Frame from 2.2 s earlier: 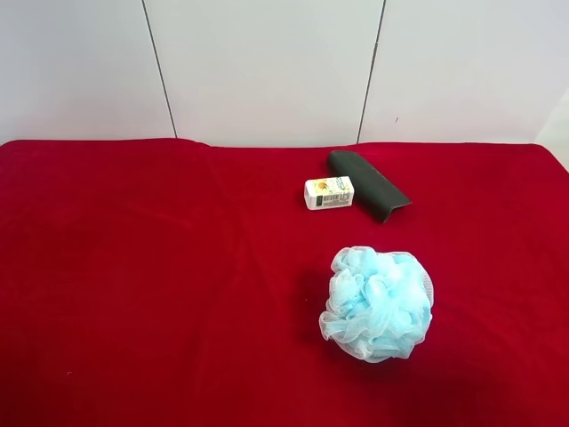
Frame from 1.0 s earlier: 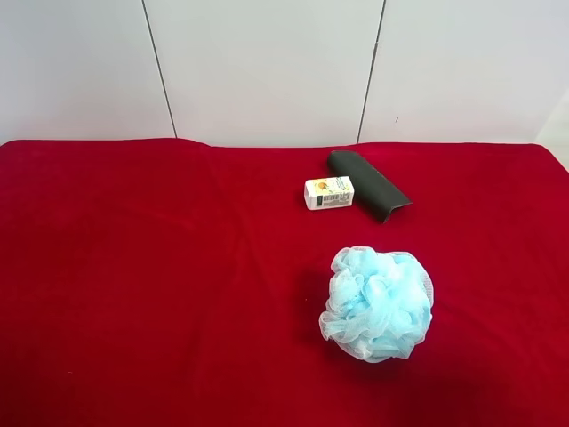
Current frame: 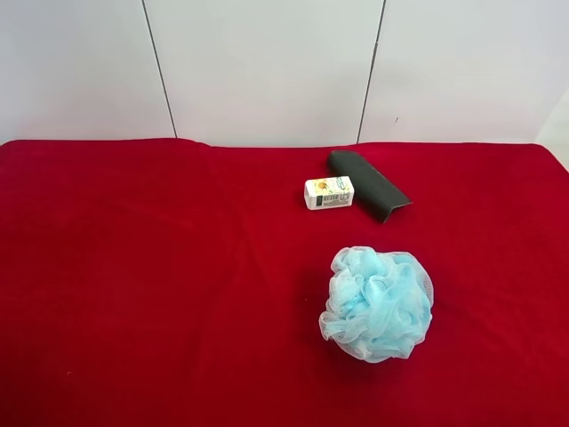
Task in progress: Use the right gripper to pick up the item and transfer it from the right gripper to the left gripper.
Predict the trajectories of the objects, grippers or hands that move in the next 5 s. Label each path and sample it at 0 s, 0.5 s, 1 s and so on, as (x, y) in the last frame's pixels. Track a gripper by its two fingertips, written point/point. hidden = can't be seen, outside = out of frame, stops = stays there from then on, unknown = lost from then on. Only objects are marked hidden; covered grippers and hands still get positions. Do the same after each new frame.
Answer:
black leather glasses case: (369, 184) (369, 184) (369, 184) (369, 184) (369, 184) (369, 184) (369, 184) (369, 184) (369, 184) (365, 174) (355, 149)
right gripper: outside (520, 123)/(555, 117) (440, 152)/(503, 142) (397, 181)/(449, 168) (373, 188)/(420, 171) (371, 199)/(416, 184) (370, 199)/(415, 185) (368, 202)/(412, 187) (366, 205)/(407, 191) (371, 194)/(390, 185) (366, 168)/(382, 160)

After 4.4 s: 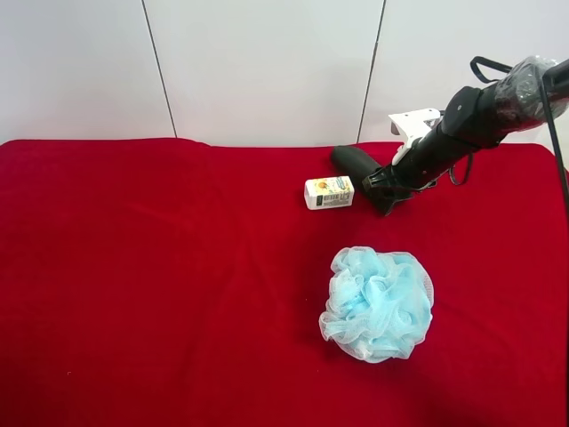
black leather glasses case: (366, 177) (356, 152) (330, 129) (238, 127) (162, 131) (146, 123) (148, 111) (149, 110) (149, 109) (145, 107) (140, 103)
left gripper: outside outside outside outside outside outside (4, 174)/(0, 205) (80, 145)/(46, 177) (136, 114)/(86, 149) (143, 91)/(105, 120) (138, 75)/(115, 92)
right gripper: (372, 197)/(391, 188) (367, 171)/(383, 163) (345, 149)/(359, 141) (263, 161)/(275, 151) (196, 182)/(207, 167) (180, 182)/(193, 164) (180, 172)/(193, 155) (178, 169)/(191, 153) (176, 168)/(189, 152) (168, 169)/(182, 152) (156, 171)/(171, 153)

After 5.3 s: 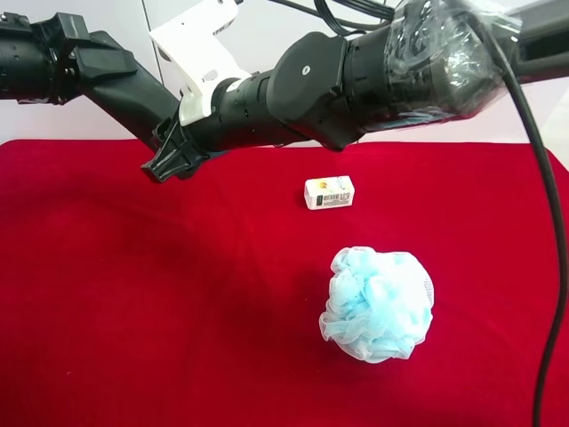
black leather glasses case: (137, 101) (137, 101) (138, 102) (139, 103) (139, 103) (139, 104) (138, 111) (137, 119) (128, 156) (102, 219) (96, 248)
left gripper: (135, 64)/(121, 75) (135, 63)/(122, 73) (135, 64)/(122, 74) (135, 65)/(122, 75) (135, 65)/(122, 75) (135, 65)/(122, 75) (133, 73)/(120, 82) (131, 81)/(118, 89) (126, 117)/(112, 123) (108, 179)/(92, 182) (106, 208)/(89, 209)
right gripper: (148, 173)/(164, 154) (148, 168)/(172, 148) (148, 162)/(185, 140) (148, 158)/(192, 135) (148, 157)/(193, 135) (149, 155)/(196, 134) (183, 116)/(239, 114) (216, 77)/(282, 94) (336, 93)/(396, 111) (494, 203)/(533, 210) (544, 297)/(567, 302)

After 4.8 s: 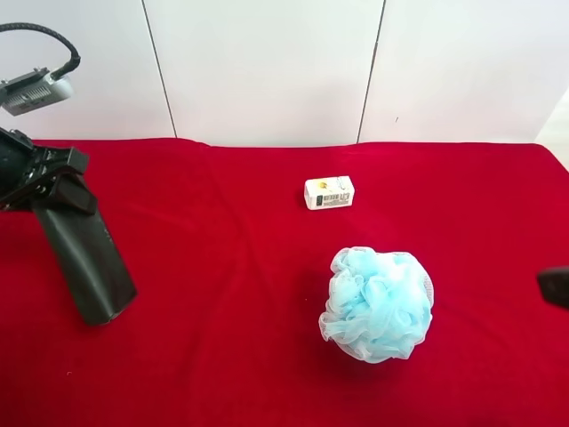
black leather glasses case: (83, 249) (110, 246) (138, 243) (156, 242) (166, 241) stops
left gripper: (92, 209)/(76, 210) (121, 208)/(104, 208) (150, 206)/(133, 207) (167, 206)/(150, 207) (177, 208)/(160, 208) (191, 207)/(143, 209) (190, 202)/(136, 205) (187, 198)/(128, 201) (106, 215)/(43, 219) outside outside
right gripper: (540, 283)/(567, 289) (549, 311)/(567, 317) (557, 340)/(567, 345) (561, 351)/(567, 356) stops

